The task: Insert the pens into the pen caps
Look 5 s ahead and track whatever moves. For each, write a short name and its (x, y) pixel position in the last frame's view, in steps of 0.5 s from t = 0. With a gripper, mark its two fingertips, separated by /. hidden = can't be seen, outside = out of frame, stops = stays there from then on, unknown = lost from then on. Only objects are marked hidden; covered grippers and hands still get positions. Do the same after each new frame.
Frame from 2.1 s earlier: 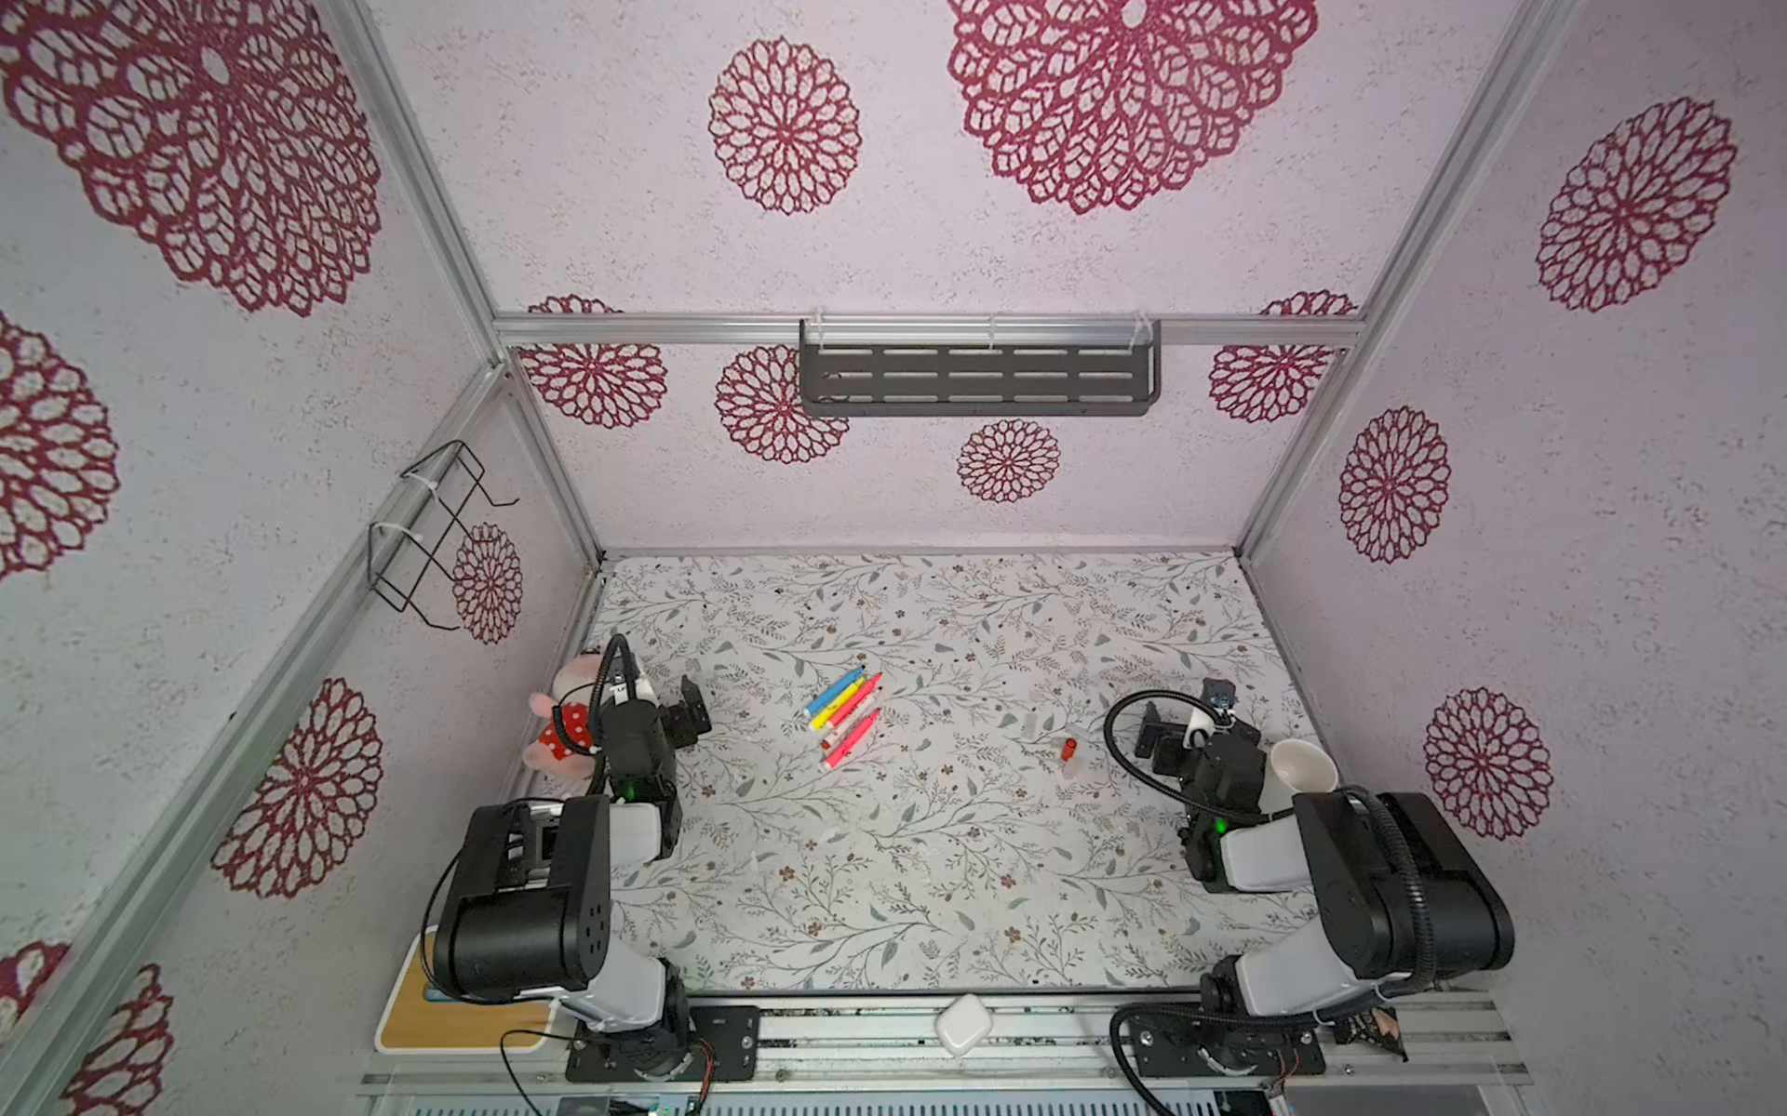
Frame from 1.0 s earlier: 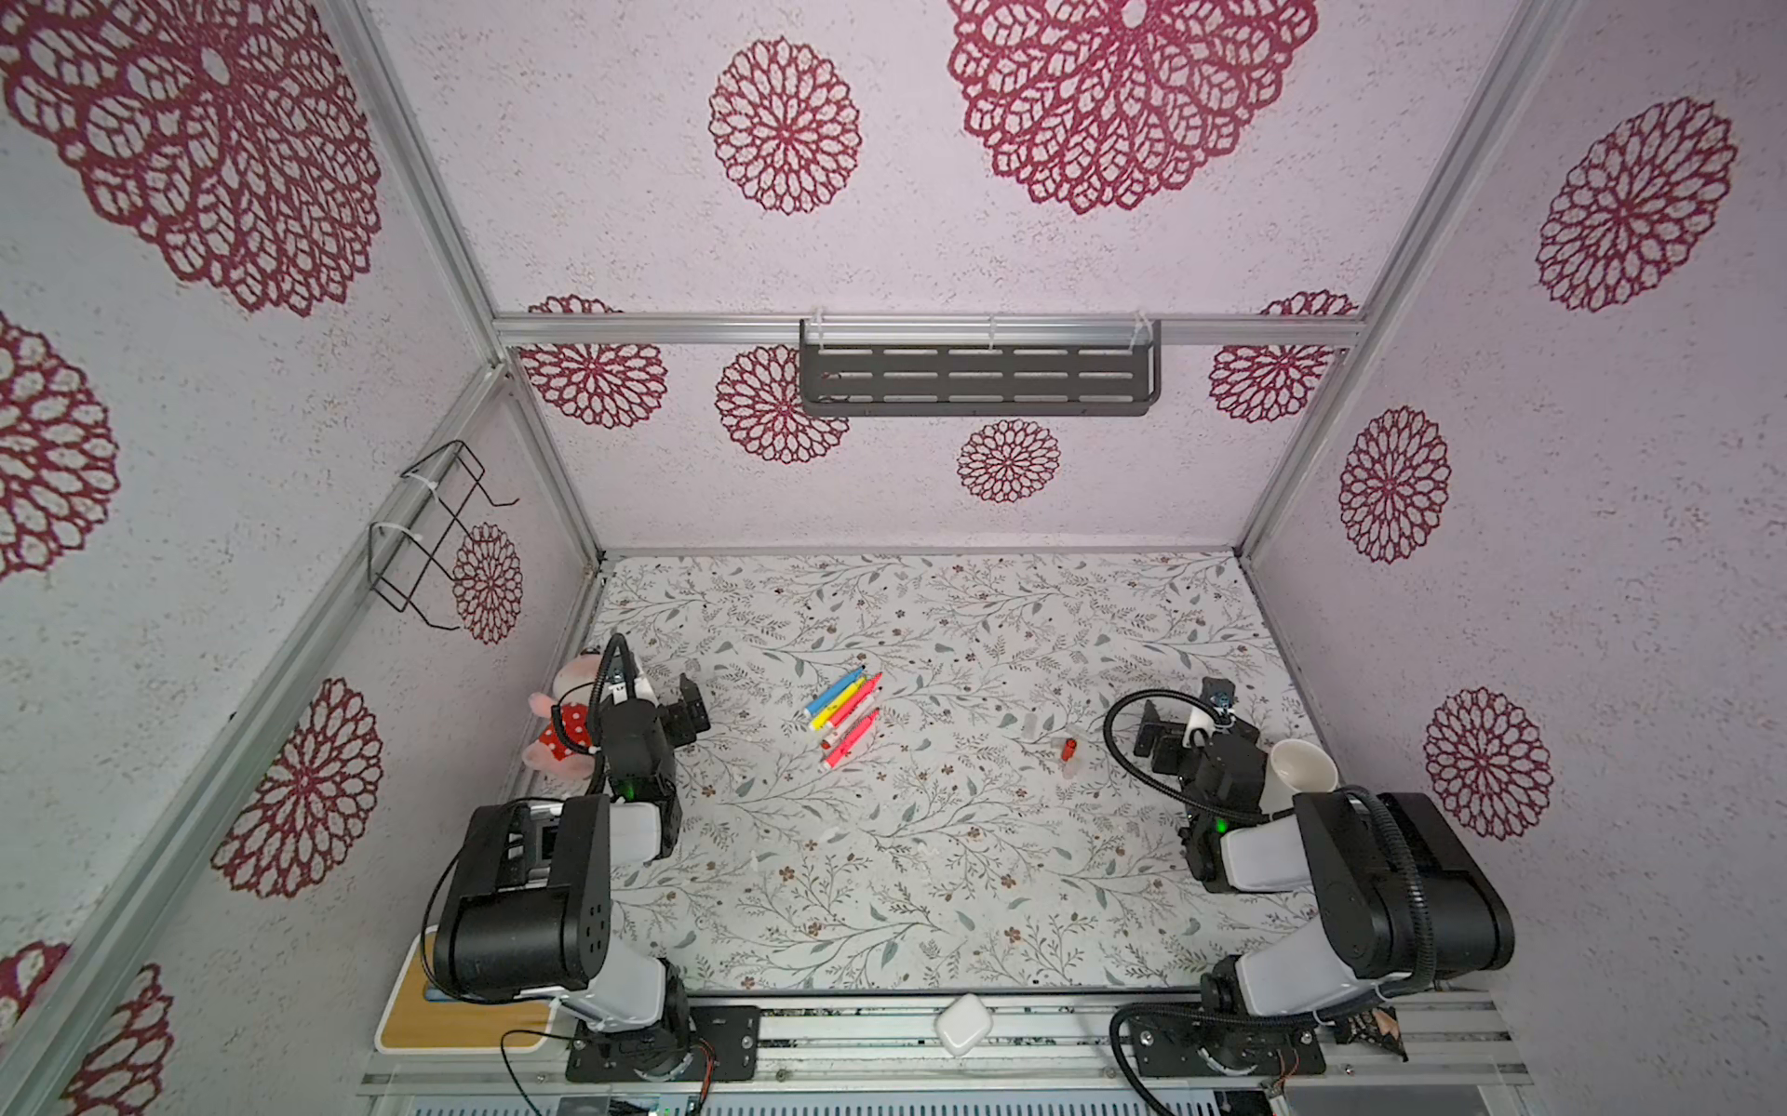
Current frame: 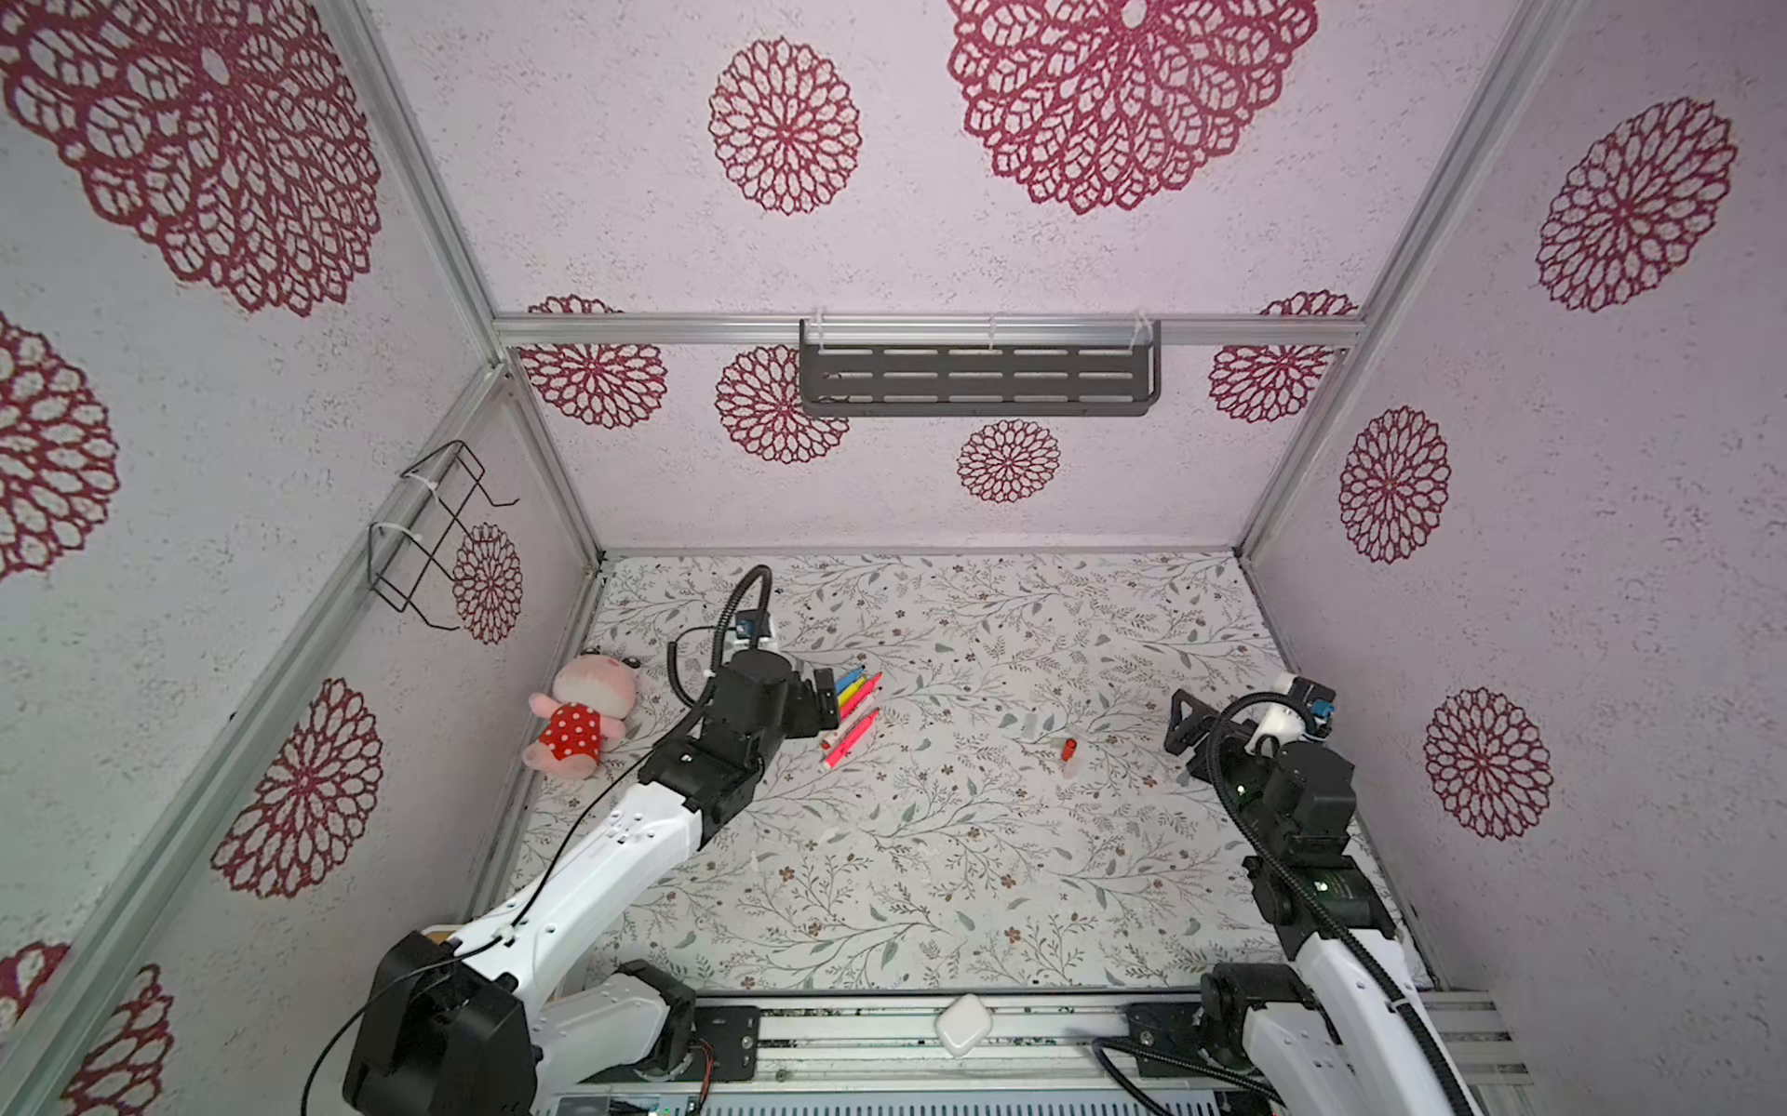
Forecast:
pink highlighter pen: (852, 737) (852, 737) (852, 737) (852, 737) (852, 737) (852, 737) hidden hidden hidden (886, 748) (889, 750)
robot's left gripper: (754, 680)/(826, 671) (837, 718)/(888, 721) (837, 737)/(875, 741) (835, 733)/(870, 737) (836, 735)/(868, 739) (835, 745)/(863, 749) (870, 744)/(874, 745) (889, 737)/(899, 739) (874, 729)/(905, 737) (867, 737)/(896, 745) (874, 745)/(896, 751)
robot's right gripper: (1177, 693)/(1240, 721) (1129, 728)/(1185, 748) (1109, 740)/(1159, 754) (1099, 743)/(1147, 755) (1102, 737)/(1149, 747) (1104, 735)/(1151, 745) stops

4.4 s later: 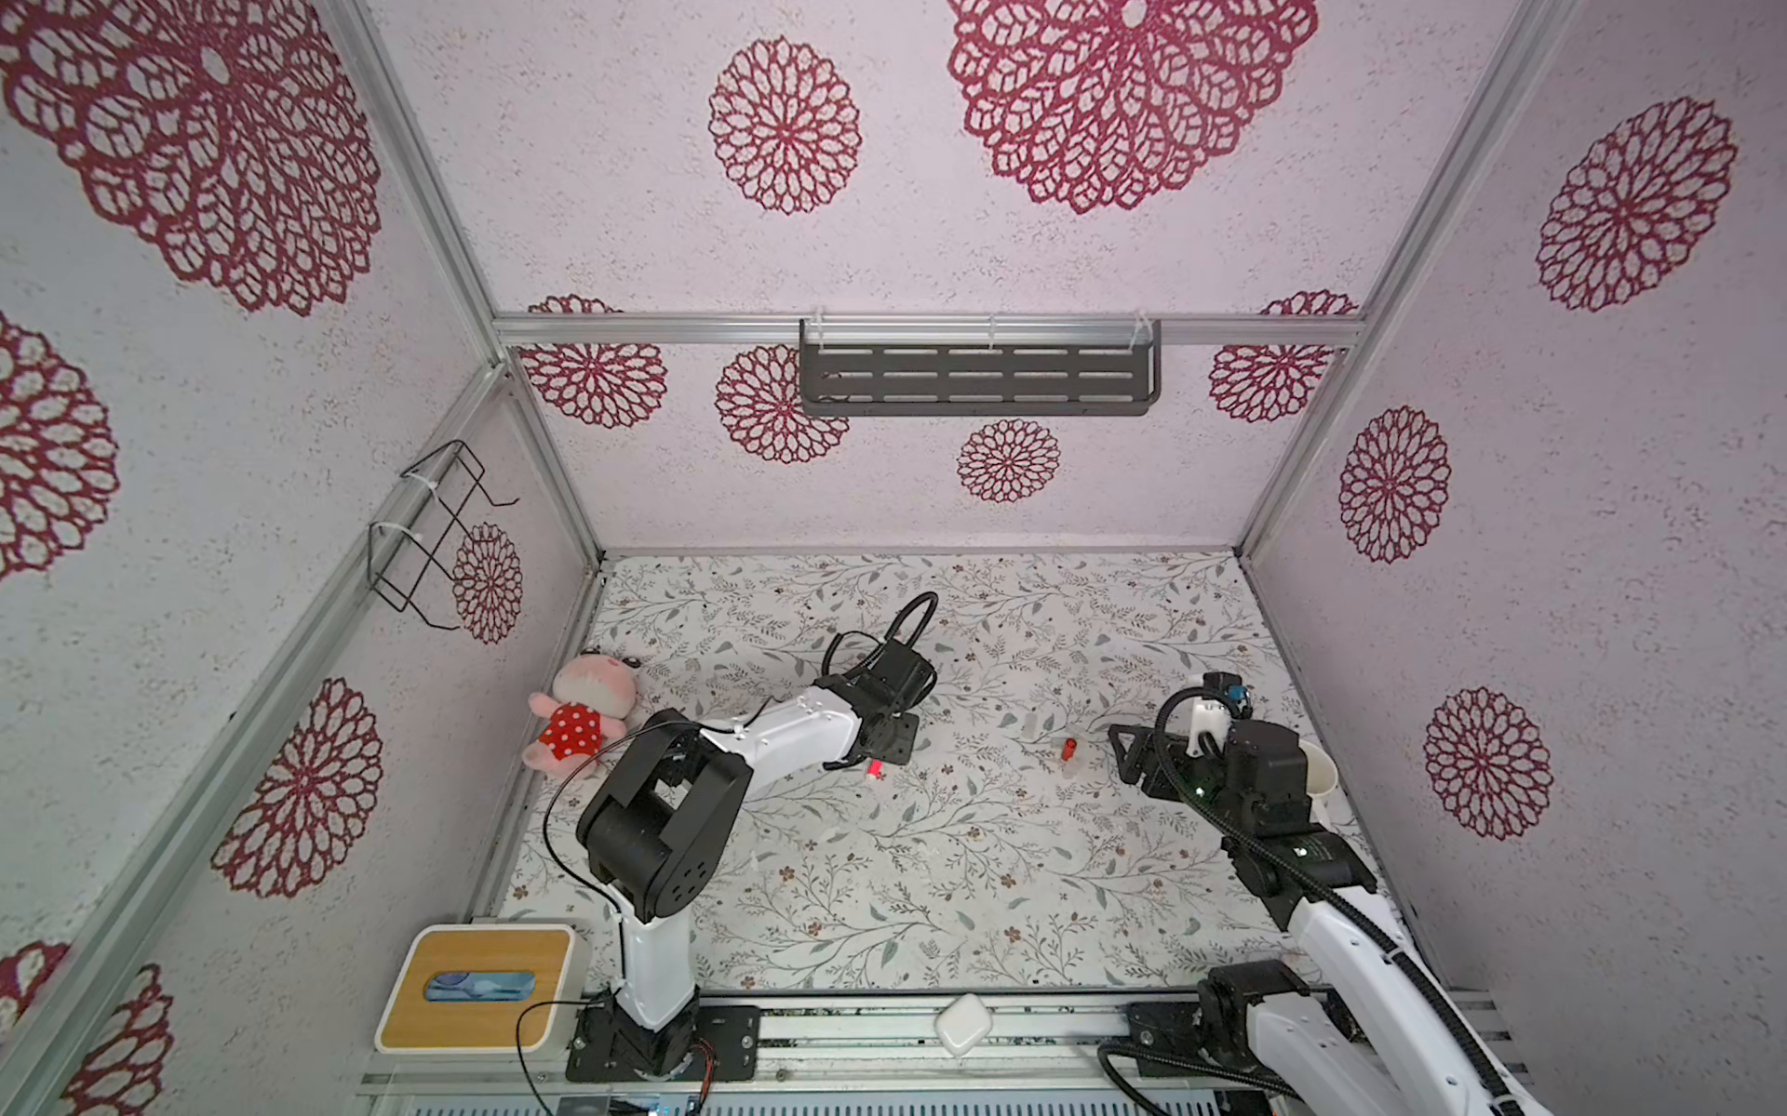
pink highlighter pen: (885, 748) (888, 750) (891, 752) (899, 749) (930, 735) (969, 742) (981, 750) (985, 747) stops
robot's left gripper: (867, 733)/(897, 741) (872, 745)/(896, 752) (883, 750)/(893, 753) (891, 746)/(901, 748) (919, 748)/(928, 750) (968, 749)/(976, 752) (979, 757)/(988, 760) stops
robot's right gripper: (1110, 731)/(1161, 741) (1112, 730)/(1163, 740) (1118, 729)/(1169, 740) (1110, 732)/(1160, 741) (1058, 747)/(1094, 749) (1002, 736)/(1027, 735) (988, 726)/(1009, 726) (980, 725)/(996, 726) (979, 723)/(985, 723) stops

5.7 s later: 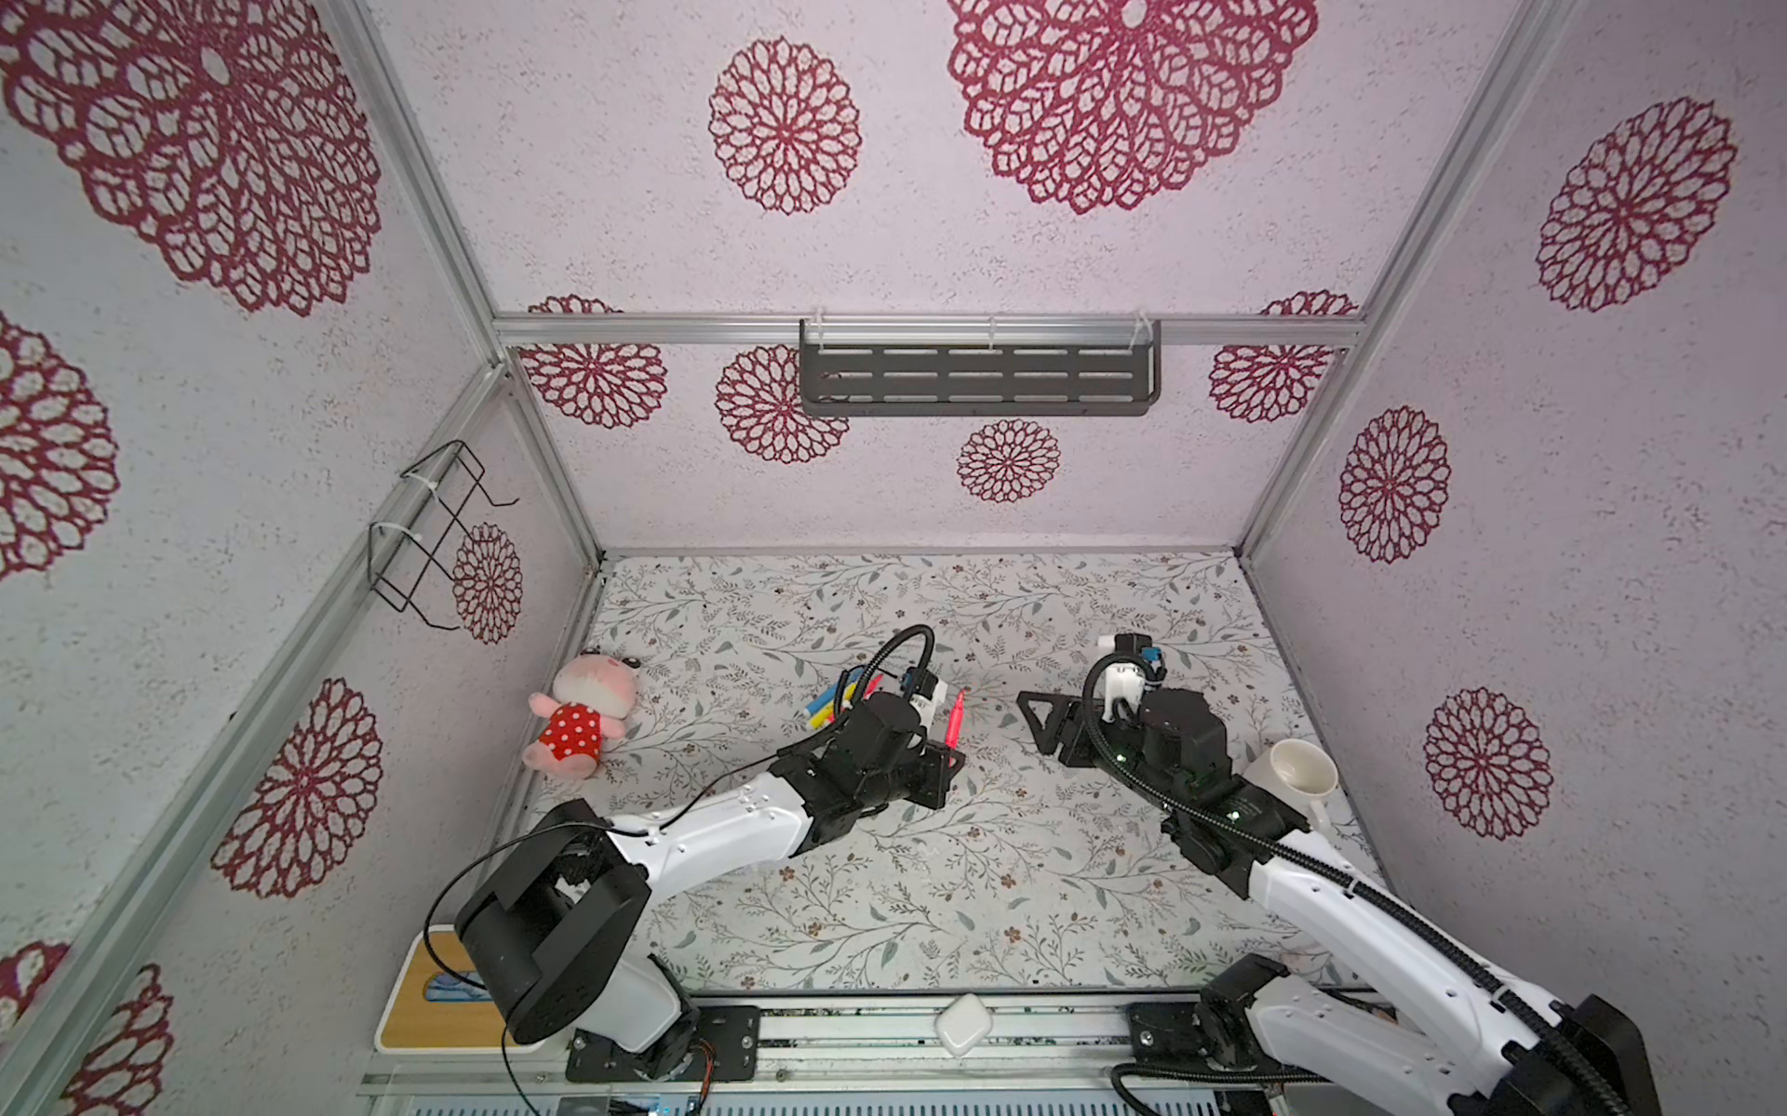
pink highlighter pen: (952, 739) (956, 752) (961, 759) (959, 763) (957, 764) (951, 764) (949, 760) (951, 761) (958, 774) stops
clear pen cap: (1064, 773) hidden hidden hidden hidden hidden hidden hidden (1012, 721) (998, 715) (990, 718)
robot's left gripper: (952, 758)/(962, 761) (959, 777)/(969, 782) (956, 787)/(966, 791) (956, 786)/(966, 791) (953, 784)/(963, 788) (947, 787)/(957, 792) (943, 784)/(953, 788) (950, 781)/(960, 786) (958, 794)/(968, 800) stops
robot's right gripper: (1019, 698)/(1058, 702) (1058, 745)/(1103, 751) (1064, 754)/(1100, 758) (1057, 747)/(1086, 750) (1056, 755)/(1082, 758) (1063, 760)/(1077, 762) (1065, 753)/(1076, 754) (1053, 727)/(1063, 727) (1014, 721)/(1021, 718) (999, 708)/(1003, 704) (993, 718)/(997, 714)

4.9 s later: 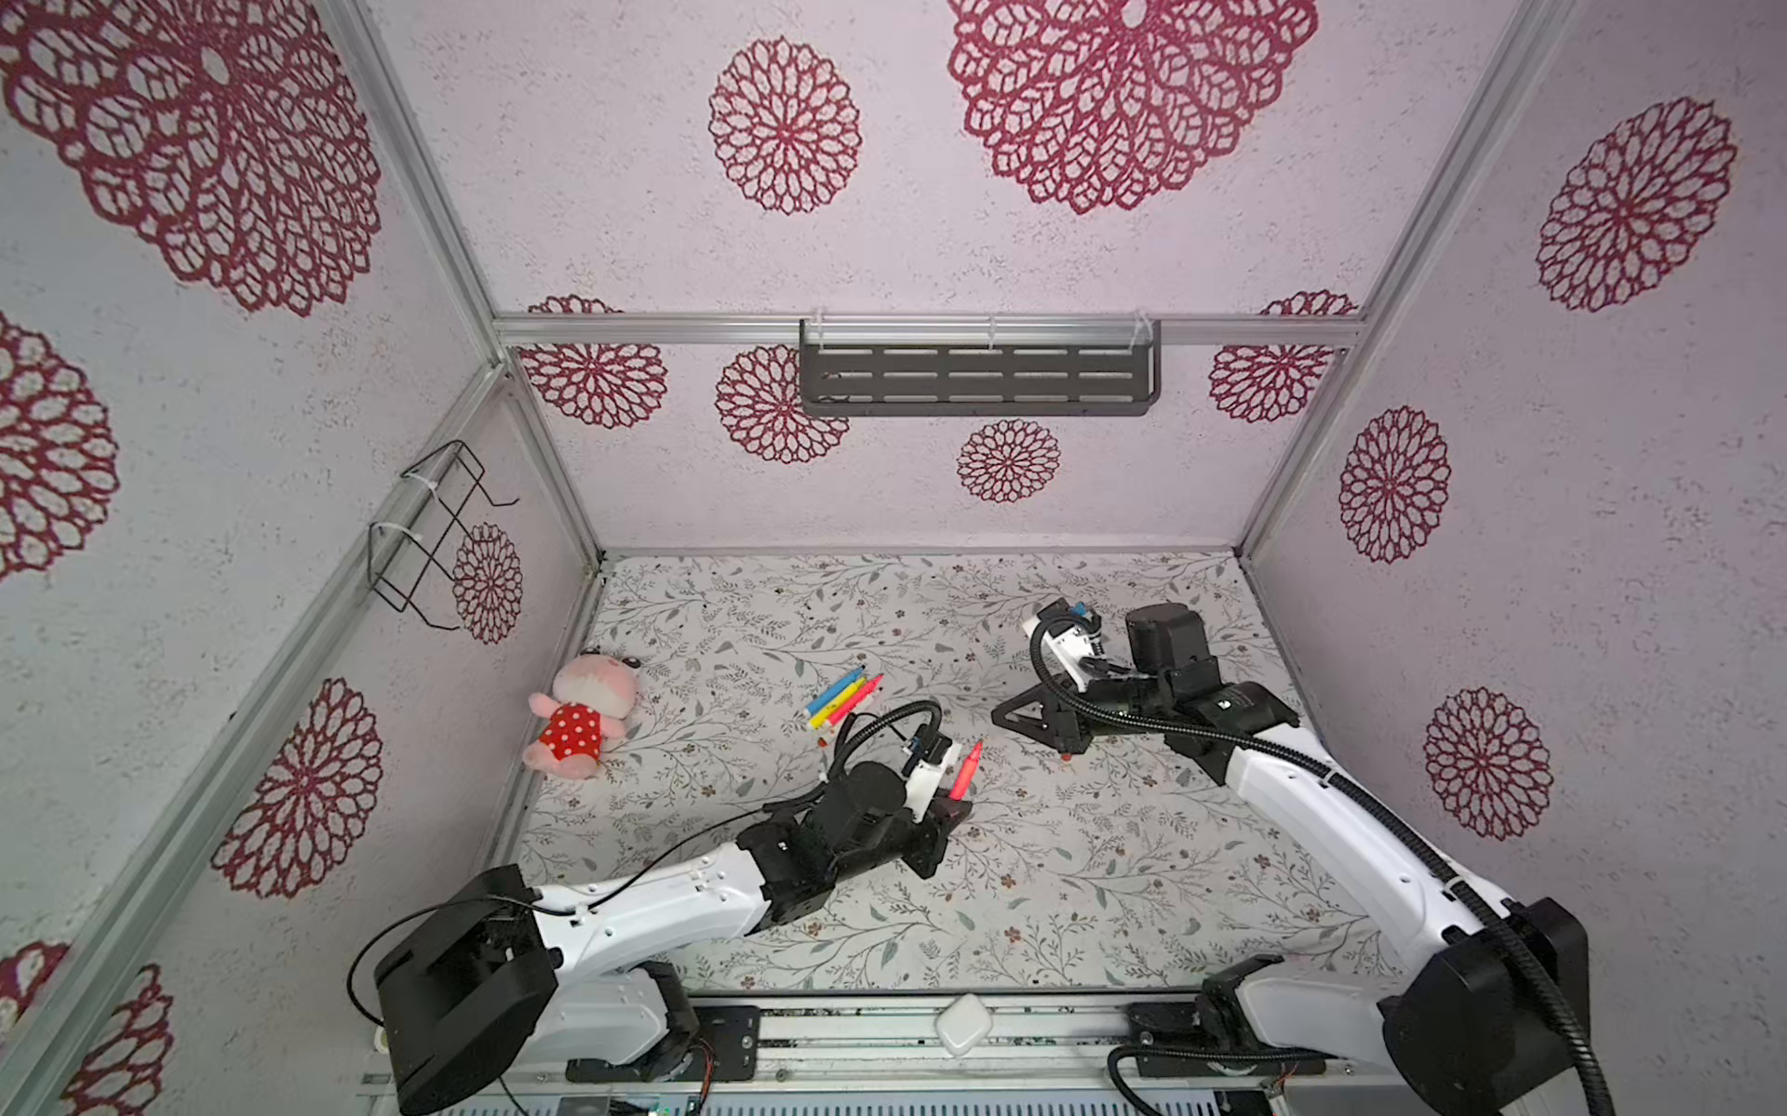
clear pen cap: (991, 717) (983, 723) (969, 742) (972, 751) (993, 748) (1004, 746) (1008, 745) (1008, 745) (1008, 745) (994, 748) (997, 759)
robot's left gripper: (959, 801)/(969, 808) (959, 802)/(968, 810) (957, 806)/(967, 814) (957, 794)/(968, 802) (981, 795)/(990, 804) (1003, 796)/(1011, 805) (1003, 796)/(1011, 805) (1002, 795)/(1011, 803) (1001, 791)/(1009, 799) (992, 803)/(999, 808) (993, 814)/(999, 820)
robot's right gripper: (994, 716)/(998, 712) (984, 724)/(988, 720) (969, 742)/(977, 732) (971, 734)/(992, 708) (997, 721)/(1013, 703) (1000, 710)/(1005, 697) (1000, 711)/(1005, 693) (988, 715)/(990, 704) (986, 711)/(988, 707) (976, 723)/(980, 721) (978, 736)/(982, 733)

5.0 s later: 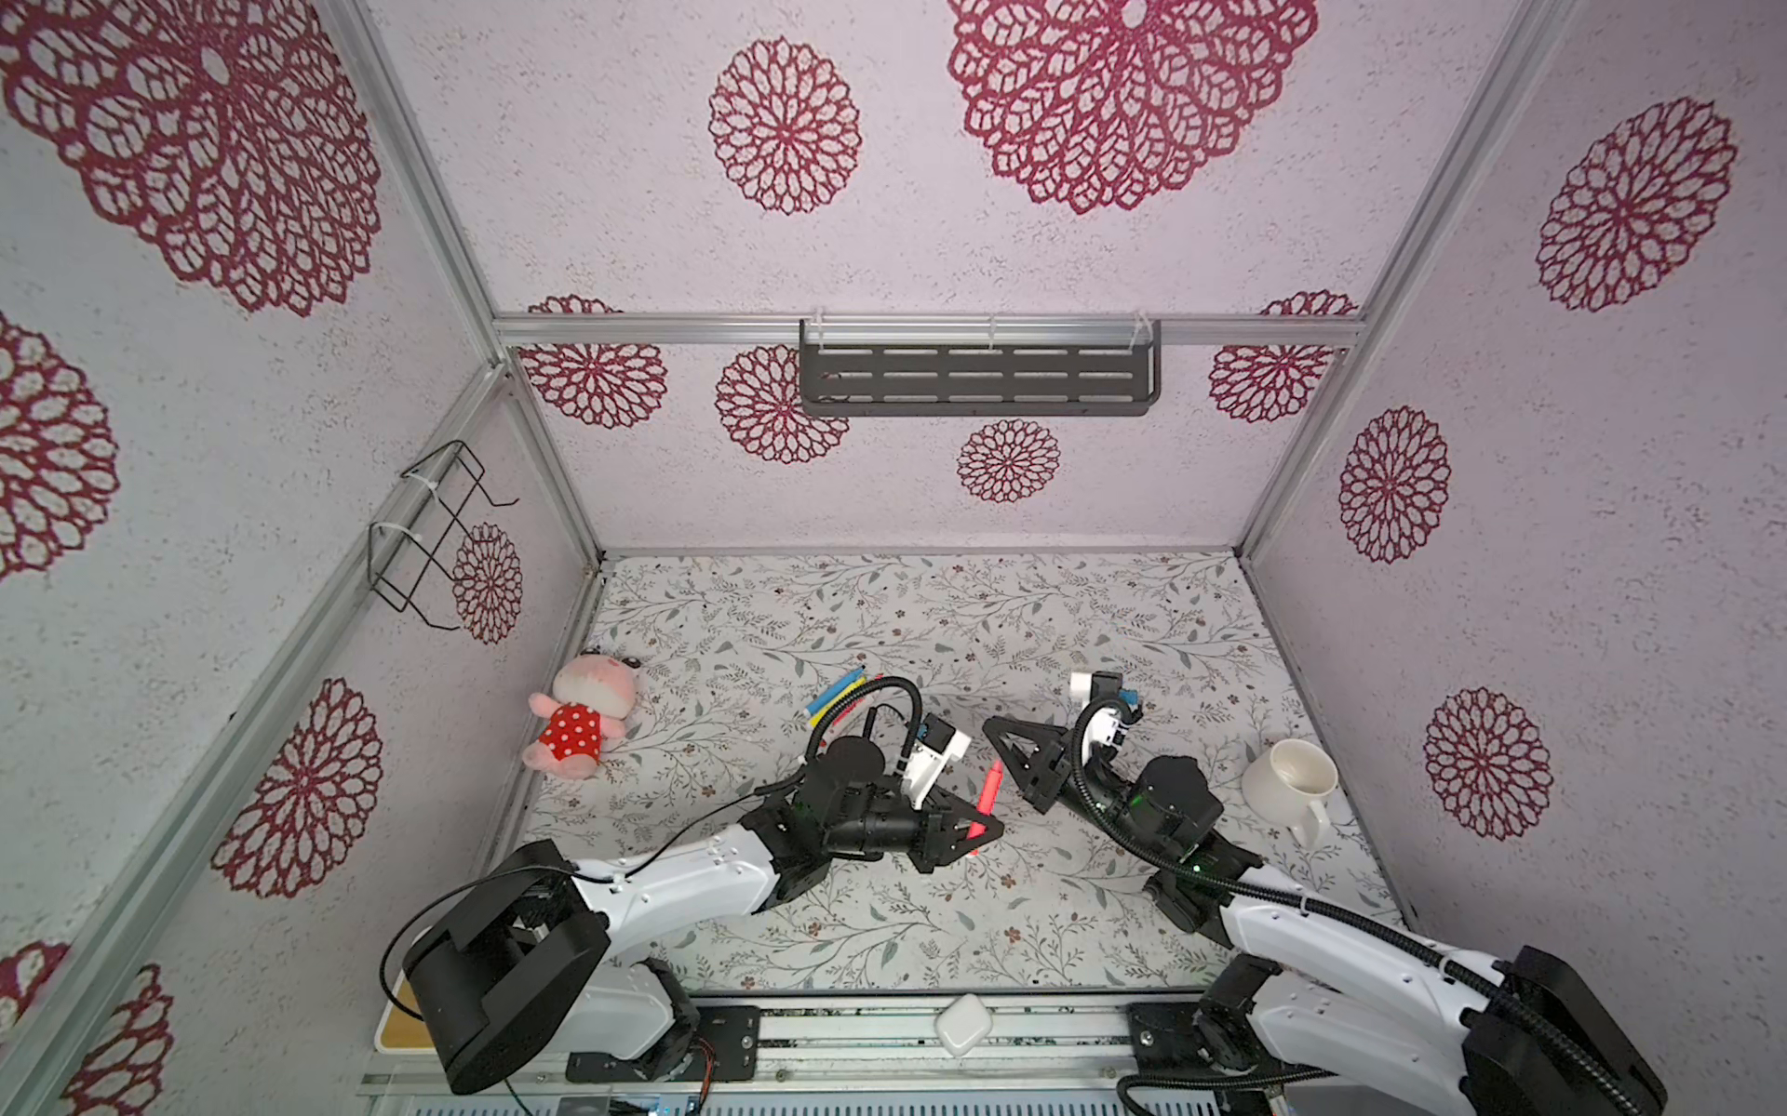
pink highlighter pen: (986, 798) (980, 806) (954, 730) (958, 721) (964, 728) (969, 734) (972, 731) (1030, 639) stops
clear pen cap: (997, 759) (994, 770) (964, 686) (964, 676) (971, 683) (977, 689) (980, 686) hidden hidden hidden (1039, 625)
robot's left gripper: (993, 814)/(999, 820) (984, 819)/(990, 825) (974, 784)/(980, 789) (973, 745)/(980, 750) (982, 753)/(989, 759) (981, 756)/(988, 762) (967, 746)/(992, 761) (888, 751)/(936, 758) (844, 769)/(892, 774) (839, 771)/(888, 775) (827, 749)/(888, 755)
robot's right gripper: (978, 736)/(982, 733) (975, 746)/(979, 744) (975, 743)/(990, 735) (986, 736)/(1002, 726) (968, 722)/(979, 714) (957, 730)/(963, 725) (960, 724)/(965, 721) (1024, 623)/(1033, 623) (1038, 625)/(1047, 625) (1035, 634)/(1058, 636) (1042, 556)/(1090, 555)

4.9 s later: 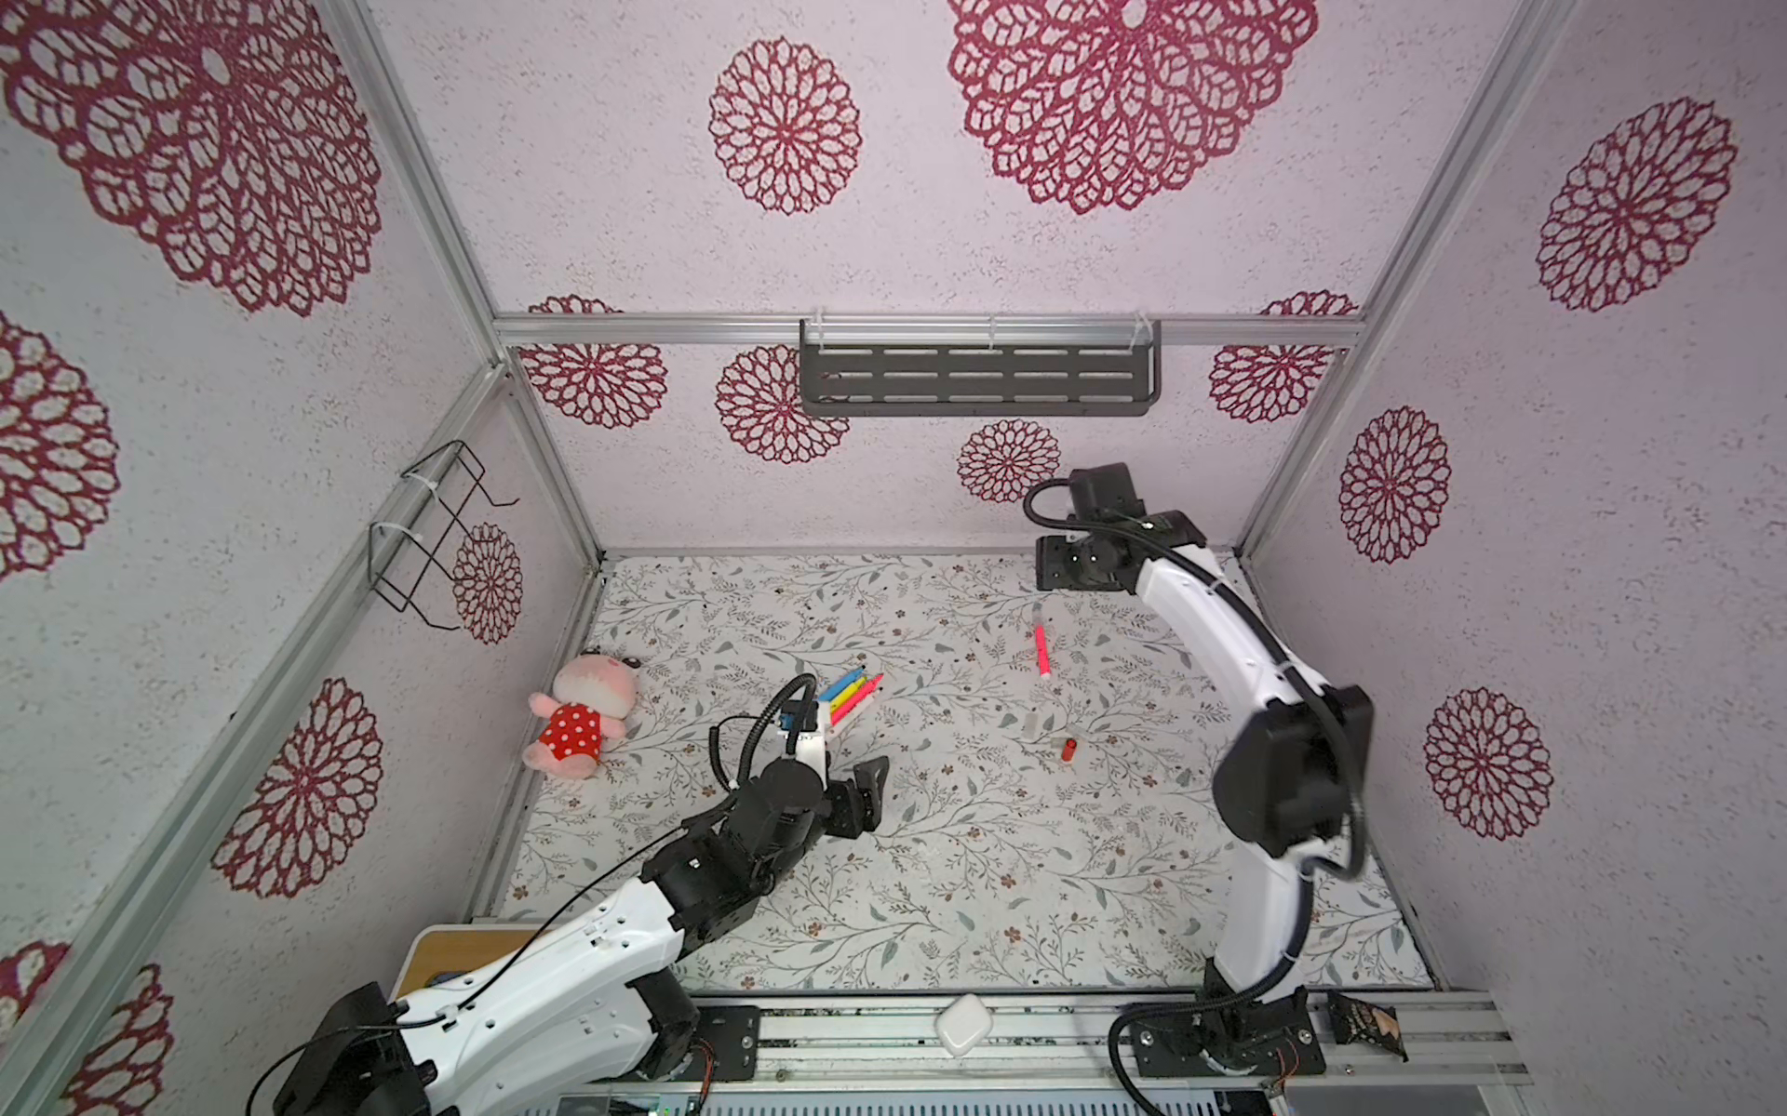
white marker pen: (846, 725) hidden (846, 725) (846, 725) hidden hidden (958, 730) (986, 752) stops
robot's left gripper: (831, 758)/(886, 764) (808, 712)/(866, 710) (826, 695)/(861, 695) (828, 719)/(857, 719) (843, 739)/(863, 741) (891, 766)/(900, 770) (947, 756)/(954, 759) (977, 775)/(984, 779) (992, 790)/(1002, 796) stops
robot's right gripper: (1039, 570)/(1084, 571) (1039, 715)/(1084, 708) (1045, 761)/(1087, 755) (1045, 762)/(1086, 758) (1045, 762)/(1086, 759) (1050, 756)/(1091, 754) (1004, 775)/(1036, 773) (978, 748)/(1001, 746) stops

